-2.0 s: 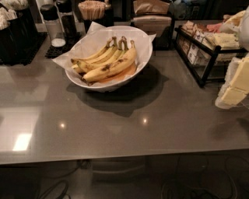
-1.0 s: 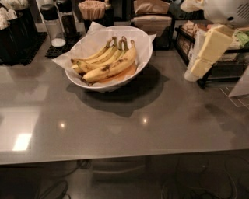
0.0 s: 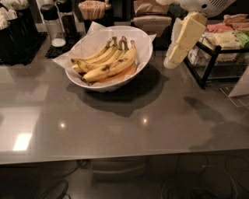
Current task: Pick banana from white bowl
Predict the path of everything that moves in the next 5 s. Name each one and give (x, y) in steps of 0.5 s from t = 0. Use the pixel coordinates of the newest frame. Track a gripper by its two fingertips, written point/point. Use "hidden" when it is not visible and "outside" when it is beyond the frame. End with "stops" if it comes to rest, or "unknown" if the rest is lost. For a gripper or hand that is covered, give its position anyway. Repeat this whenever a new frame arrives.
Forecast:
robot gripper: (168, 66)/(157, 1) (146, 65)/(130, 8) (139, 66)/(123, 12) (132, 70)/(114, 19) (126, 72)/(109, 25) (123, 72)/(107, 29) (123, 73)/(107, 29) (121, 77)/(107, 35) (124, 75)/(109, 34) (130, 70)/(113, 28) (136, 64)/(118, 23)

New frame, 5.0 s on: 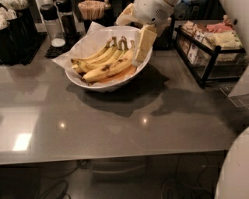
spotted yellow banana: (113, 67) (113, 67) (113, 67) (113, 67) (113, 67) (113, 67) (113, 67) (112, 68) (112, 68) (117, 66) (124, 58)
robot gripper: (136, 64)/(118, 23) (131, 67)/(117, 23) (119, 66)/(109, 23) (109, 69)/(100, 26) (104, 79)/(94, 40) (104, 79)/(95, 48) (104, 79)/(96, 56) (103, 79)/(99, 63) (103, 79)/(101, 66) (110, 75)/(107, 62) (118, 63)/(115, 51)

